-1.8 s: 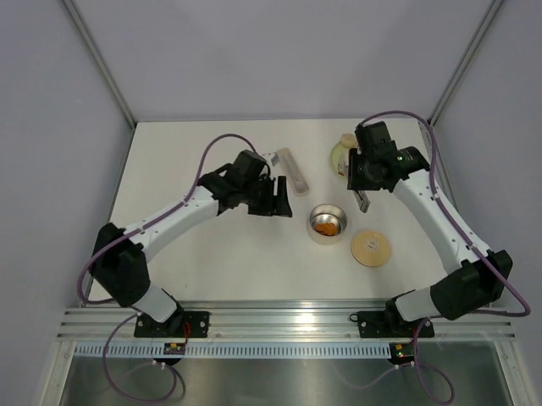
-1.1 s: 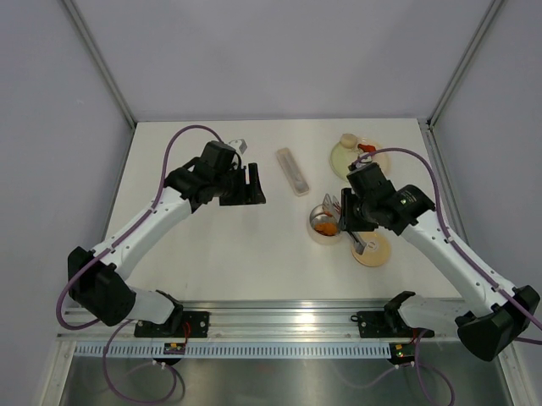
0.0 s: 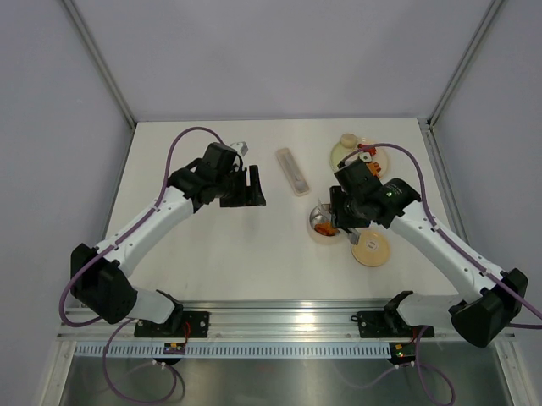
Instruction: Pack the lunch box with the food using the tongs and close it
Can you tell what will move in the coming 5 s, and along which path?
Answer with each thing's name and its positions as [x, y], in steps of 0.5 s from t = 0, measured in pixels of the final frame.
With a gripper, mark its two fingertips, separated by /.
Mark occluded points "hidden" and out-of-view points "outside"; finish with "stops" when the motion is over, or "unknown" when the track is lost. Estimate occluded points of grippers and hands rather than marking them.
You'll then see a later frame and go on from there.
metal tongs: [337, 222] [358, 169] [376, 154] [380, 152] [376, 155] [374, 155] [375, 150] [386, 150] [381, 163] [376, 161] [370, 160]
sushi roll piece: [365, 158] hidden [365, 158] [365, 158] [365, 158] [362, 157] [362, 156] [362, 156] [362, 156] [360, 156] [353, 156]
left gripper: [265, 204]/[257, 166] [263, 206]/[257, 168] [263, 208]/[257, 170] [263, 210]/[257, 173] [263, 211]/[257, 173] [263, 211]/[257, 173] stops
right gripper: [333, 227]/[350, 224] [347, 180]/[365, 180] [371, 154]/[387, 158] [375, 152]/[390, 155] [371, 153]/[386, 157] [370, 153]/[385, 157] [371, 149]/[386, 152] [381, 150]/[395, 153] [376, 161]/[390, 165] [372, 159]/[386, 163] [365, 158]/[379, 161]

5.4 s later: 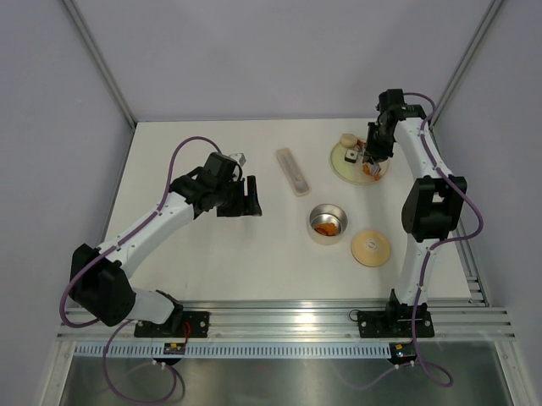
metal tongs: [370, 159] [376, 147] [377, 150] [375, 157] [373, 160] [372, 163] [372, 160] [375, 155] [379, 155] [381, 157] [373, 166]
round steel-lined lunch box: [327, 224] [327, 224] [327, 224] [327, 224] [327, 224] [327, 224] [327, 224] [327, 224] [327, 224] [330, 222] [341, 215]
red sausage piece: [363, 145] [363, 145] [363, 145] [363, 145] [363, 144] [363, 144] [362, 148] [363, 152] [367, 150] [371, 150] [362, 158]
small reddish-brown meat piece: [322, 230] [322, 230] [322, 230] [322, 230] [322, 230] [322, 230] [322, 230] [322, 230] [322, 230] [324, 228] [334, 221]
left gripper: [261, 215]/[255, 177] [261, 215]/[255, 177] [261, 215]/[255, 177] [262, 216]/[256, 178] [262, 216]/[256, 178] [261, 216]/[256, 178] [261, 216]/[256, 178] [270, 223]/[265, 185] [294, 240]/[293, 201] [311, 238]/[312, 204] [325, 223]/[325, 192]
right gripper: [365, 157]/[379, 161] [368, 146]/[387, 151] [368, 150]/[388, 154] [367, 154]/[387, 160] [365, 156]/[384, 162] [365, 159]/[381, 163] [367, 160]/[382, 162] [371, 156]/[385, 158] [375, 155]/[389, 157] [378, 157]/[392, 160] [371, 167]/[384, 169]

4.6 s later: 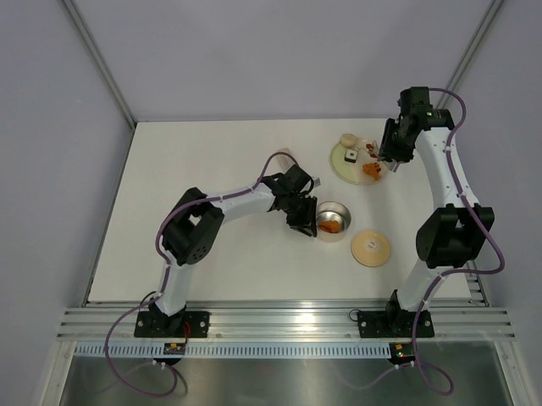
metal tongs: [382, 157] [370, 169] [362, 199] [364, 210] [358, 213] [356, 209] [364, 192] [367, 165] [360, 154] [358, 155] [358, 160]
round steel-lined lunch box: [331, 222] [345, 213] stops
red sausage piece: [372, 150] [358, 161] [347, 188] [348, 200] [341, 204] [340, 206] [346, 205] stops
small reddish-brown meat piece: [325, 228] [338, 218] stops
left gripper: [315, 236]/[317, 203] [328, 218]/[328, 188] [291, 206]/[285, 173] [282, 211]/[277, 177] [282, 211]/[277, 176] [281, 211]/[276, 176] [281, 212]/[276, 177] [278, 213]/[273, 179] [276, 215]/[272, 179] [274, 213]/[270, 178] [273, 211]/[268, 177]
right gripper: [379, 158]/[393, 161] [368, 171]/[381, 172] [358, 203]/[372, 203] [361, 213]/[373, 213] [354, 215]/[368, 215] [350, 209]/[368, 210] [357, 195]/[376, 196] [359, 169]/[377, 171] [350, 156]/[370, 158] [346, 156]/[366, 159] [346, 161]/[365, 163]

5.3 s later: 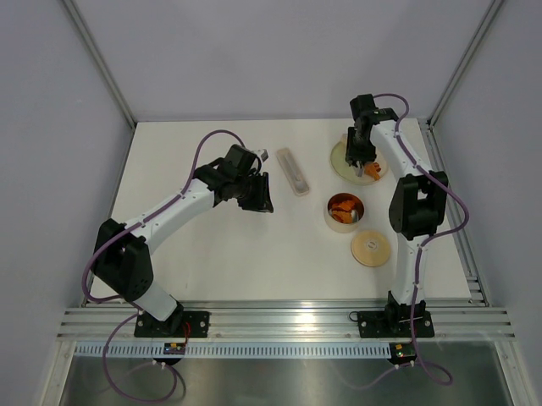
metal tongs: [358, 162] [369, 168] [365, 198] [356, 209] [351, 211] [357, 205] [350, 197] [312, 205] [278, 214] [269, 211] [268, 211]
sushi roll piece: hidden [362, 157] [356, 185] [346, 197] [338, 204] [335, 207] [335, 207] hidden hidden hidden hidden
left gripper: [273, 211]/[268, 177] [272, 214]/[268, 178] [272, 215]/[268, 179] [272, 215]/[268, 179] [272, 215]/[268, 179] [272, 215]/[268, 179] [267, 210]/[261, 175] [237, 190]/[219, 156] [216, 180]/[190, 147] [217, 187]/[194, 154] [218, 188]/[195, 154]
right gripper: [348, 162]/[363, 164] [362, 172]/[376, 175] [361, 202]/[374, 203] [352, 212]/[365, 213] [344, 214]/[362, 215] [350, 209]/[367, 210] [345, 202]/[360, 203] [309, 215]/[322, 212] [276, 228]/[288, 222] [260, 224]/[282, 215] [305, 214]/[333, 212]

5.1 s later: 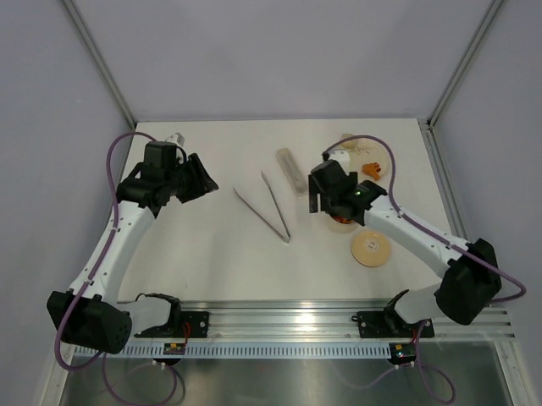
round tan lid: [371, 248] [371, 248] [371, 248] [370, 253] [369, 251] [368, 234] [355, 204] [348, 204] stops
left gripper: [218, 188]/[196, 154] [226, 193]/[207, 156] stops
right gripper: [313, 212]/[340, 211] [344, 240]/[372, 249] [342, 250]/[358, 253] [348, 249]/[355, 248] [349, 245]/[356, 244] [349, 227]/[356, 228] [334, 199]/[341, 199] [327, 201]/[333, 200] [325, 204]/[331, 202] stops

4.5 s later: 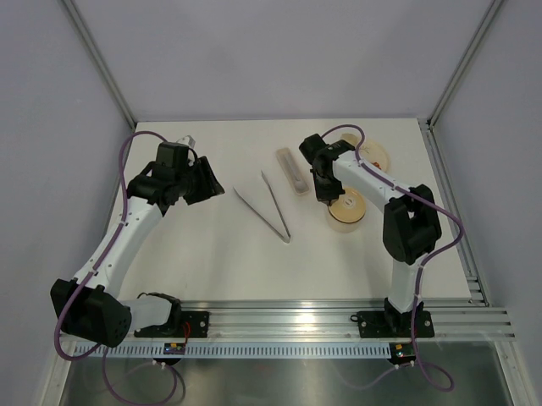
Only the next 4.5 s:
right gripper: [326, 204]/[332, 202] [328, 206]/[334, 204] [324, 204]/[339, 202] [325, 187]/[348, 187] [333, 196]/[360, 198] [332, 202]/[357, 203] [333, 203]/[357, 206] [336, 186]/[362, 190] [337, 187]/[366, 190] [353, 192]/[385, 206]

